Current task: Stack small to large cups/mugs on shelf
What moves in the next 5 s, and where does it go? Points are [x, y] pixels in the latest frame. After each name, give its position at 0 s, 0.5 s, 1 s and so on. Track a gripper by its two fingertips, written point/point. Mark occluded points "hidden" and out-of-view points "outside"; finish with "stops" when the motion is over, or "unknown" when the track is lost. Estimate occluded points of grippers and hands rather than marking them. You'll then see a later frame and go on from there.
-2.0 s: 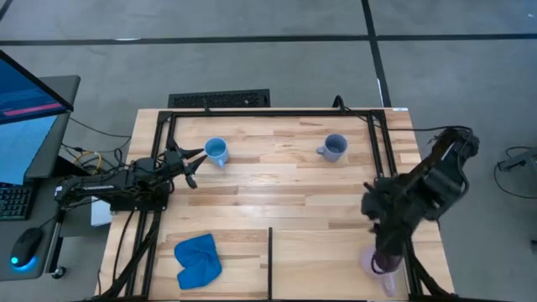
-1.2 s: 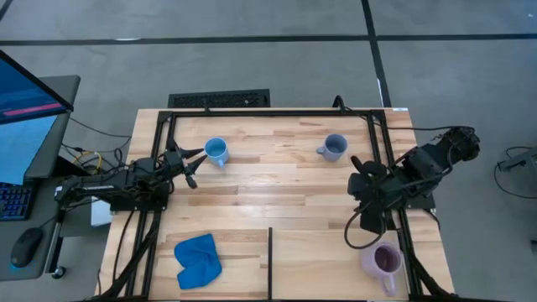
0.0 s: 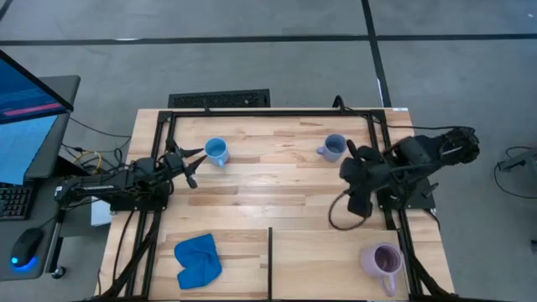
robot's right gripper: [344, 193]/[347, 181] [319, 185]/[322, 174] [311, 185]/[313, 174] [324, 150]/[331, 143] [334, 137]/[343, 132] [334, 137]/[342, 132] [351, 142]/[360, 138] [347, 148]/[356, 145] [343, 148]/[352, 144] [340, 147]/[349, 143] [341, 151]/[350, 148]

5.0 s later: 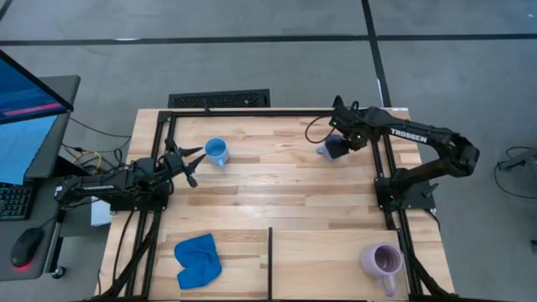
gray-blue mug: [333, 148] [333, 148] [333, 148] [333, 149] [330, 155] [328, 159] [331, 167] [341, 207] [342, 225] [342, 242] [342, 257]
robot's right gripper: [341, 151]/[350, 148] [341, 145]/[350, 142] [340, 147]/[349, 145] [341, 144]/[344, 144] [338, 147]/[339, 147] [336, 150]/[336, 150] [337, 156]/[337, 155] [344, 193]/[344, 192] [346, 229]/[346, 228] [344, 241]/[344, 239] [343, 240]/[343, 236]

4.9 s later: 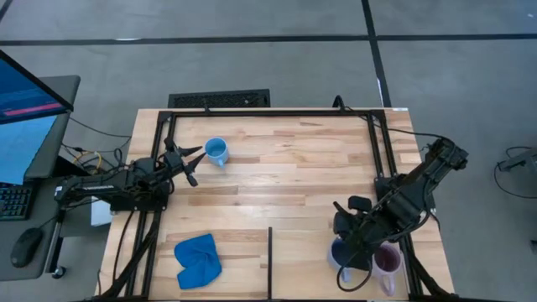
robot's right gripper: [343, 240]/[344, 236] [342, 243]/[342, 238] [344, 245]/[344, 241] [344, 247]/[344, 238] [345, 248]/[345, 236] [347, 232]/[347, 219] [323, 181]/[321, 167] [282, 123]/[284, 109] [261, 132]/[262, 121] [293, 122]/[294, 109] [323, 127]/[324, 113]

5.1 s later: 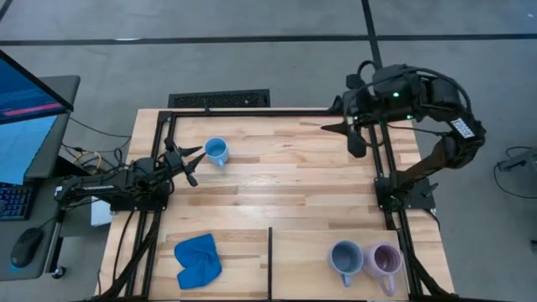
robot's right gripper: [320, 130]/[320, 116] [296, 126]/[297, 113] [294, 127]/[295, 115] [316, 140]/[316, 128] [341, 158]/[341, 147] [345, 167]/[344, 157] [340, 174]/[340, 164] [336, 176]/[336, 166] stops

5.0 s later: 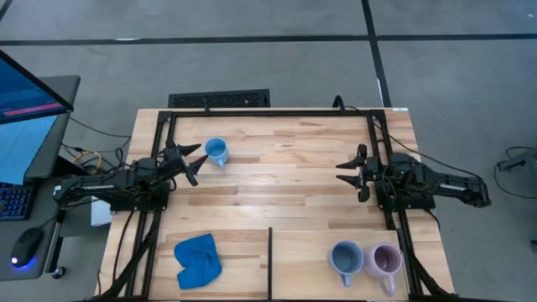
light blue mug: [216, 151] [216, 151] [216, 151] [216, 151] [216, 151] [216, 151] [217, 151] [219, 150] [219, 150] [223, 149] [233, 150]
robot's left gripper: [201, 145]/[208, 155] [199, 143]/[206, 152] [198, 138]/[205, 145] [200, 133]/[209, 139] [201, 132]/[211, 138] [211, 134]/[218, 141] [211, 137]/[217, 144] [214, 139]/[215, 141] [214, 139]/[215, 141] [217, 141]/[217, 142] [228, 138]/[228, 138]

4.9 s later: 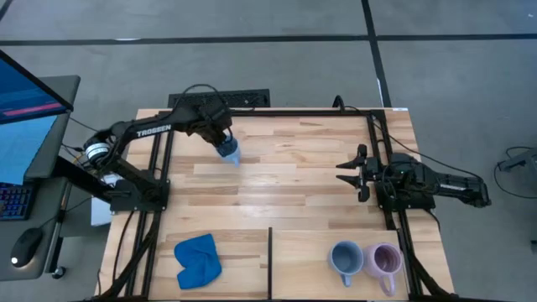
light blue mug: [228, 149] [253, 154] [272, 186] [287, 215] [289, 237] [292, 249] [294, 254] [294, 256] stops
robot's left gripper: [224, 140]/[224, 140] [248, 140]/[248, 140] [268, 169]/[268, 169] [287, 198]/[287, 198] [289, 222]/[289, 222] [290, 229]/[290, 229] [292, 232]/[292, 232] [293, 237]/[293, 237] [295, 237]/[295, 237] stops

